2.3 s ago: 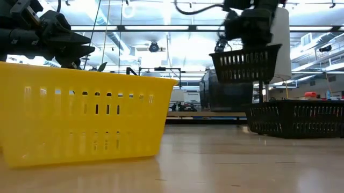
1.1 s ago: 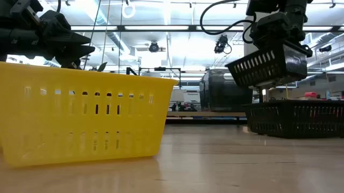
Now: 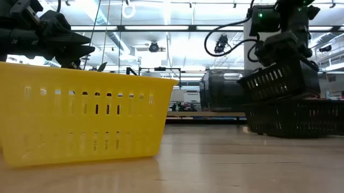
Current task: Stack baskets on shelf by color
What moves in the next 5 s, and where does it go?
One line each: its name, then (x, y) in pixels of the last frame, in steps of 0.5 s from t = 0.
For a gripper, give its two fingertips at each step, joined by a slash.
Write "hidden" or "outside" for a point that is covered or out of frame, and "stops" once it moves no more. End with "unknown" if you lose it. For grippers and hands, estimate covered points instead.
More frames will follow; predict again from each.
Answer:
black plastic basket: (280, 81) (278, 77) (276, 74) (280, 73) (283, 75) (288, 83) (293, 91) (290, 102) (279, 107) (277, 111) (277, 114)
black plastic basket: (297, 119) (297, 119) (297, 119) (297, 119) (297, 119) (297, 119) (297, 119) (290, 119) (278, 119) stops
robot's right gripper: (290, 91)/(291, 92) (290, 91)/(291, 92) (289, 85)/(290, 86) (289, 84)/(290, 85) (302, 83)/(302, 83) (305, 76)/(305, 76) (311, 83)/(312, 83) (305, 93)/(308, 93) (289, 93)/(297, 94) (300, 93)/(311, 93) (310, 96)/(320, 95)

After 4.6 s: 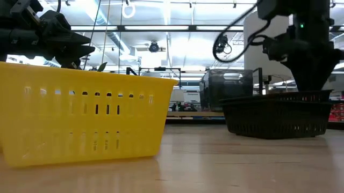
black plastic basket: (277, 112) (276, 115) (245, 115) (219, 115) stops
black plastic basket: (276, 119) (276, 119) (245, 118) (219, 117) stops
robot's right gripper: (304, 98)/(314, 98) (314, 98)/(324, 97) (238, 98)/(246, 104) (189, 57)/(194, 62) (178, 60)/(182, 65) (170, 50)/(173, 58) (167, 40)/(169, 49) (164, 40)/(167, 49) (180, 42)/(184, 52) (180, 47)/(185, 55) (148, 60)/(156, 66)

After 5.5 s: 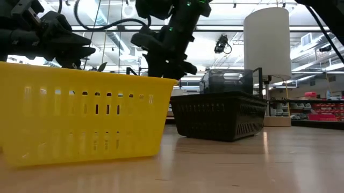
black plastic basket: hidden hidden hidden hidden (155, 107) (169, 84) (200, 55) (223, 63) (230, 79) (220, 108) (219, 110)
robot's right gripper: (148, 91)/(159, 95) (150, 102)/(165, 105) (153, 117)/(164, 119) (157, 119)/(161, 120) (154, 110)/(155, 111) (159, 80)/(159, 80) (178, 54)/(178, 55) (192, 61)/(192, 61) (196, 78)/(195, 78) (197, 82)/(186, 81) (182, 66)/(176, 67)

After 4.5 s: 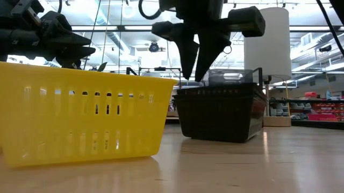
black plastic basket: (220, 114) (220, 114) (220, 114) (219, 112) (217, 102) (214, 92) (187, 83) (183, 93) (188, 99) stops
black plastic basket: (220, 117) (220, 117) (220, 117) (219, 115) (217, 106) (214, 96) (187, 86) (183, 94) (188, 100) stops
black plastic basket: (220, 108) (219, 110) (219, 110) (219, 108) (217, 98) (214, 89) (187, 81) (183, 91) (188, 98) stops
robot's right gripper: (197, 82)/(186, 81) (182, 66)/(176, 67) (188, 61)/(195, 68) (199, 93)/(208, 97) (214, 124)/(219, 123) (225, 107)/(224, 107) (182, 82)/(182, 82) (183, 96)/(183, 95) (191, 102)/(191, 101) (187, 90)/(189, 89) (182, 74)/(187, 75)

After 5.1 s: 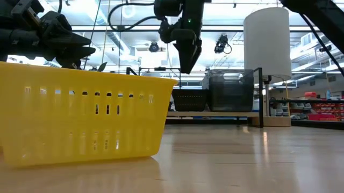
robot's right gripper: (182, 73)/(187, 74) (168, 59)/(177, 66) (154, 28)/(165, 45) (170, 41)/(177, 50) (164, 25)/(168, 38) (122, 12)/(130, 31) (107, 4)/(116, 23) (105, 17)/(121, 29) (101, 16)/(116, 33) outside/(97, 8) (102, 29)/(114, 44)

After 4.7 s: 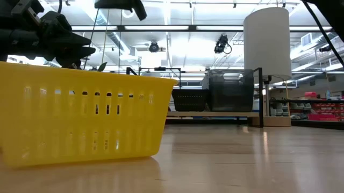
yellow plastic basket: (84, 114) (84, 114) (84, 114) (84, 114) (84, 114) (84, 114) (84, 114) (84, 114) (84, 114) (84, 114) (112, 114)
robot's right gripper: outside/(95, 7) (106, 35)/(115, 49) (107, 35)/(116, 48) (118, 28)/(123, 48) (130, 4)/(139, 24) (125, 26)/(134, 39) (96, 49)/(108, 61) (58, 1)/(75, 20) (60, 64)/(77, 72) outside (19, 78)/(44, 84)

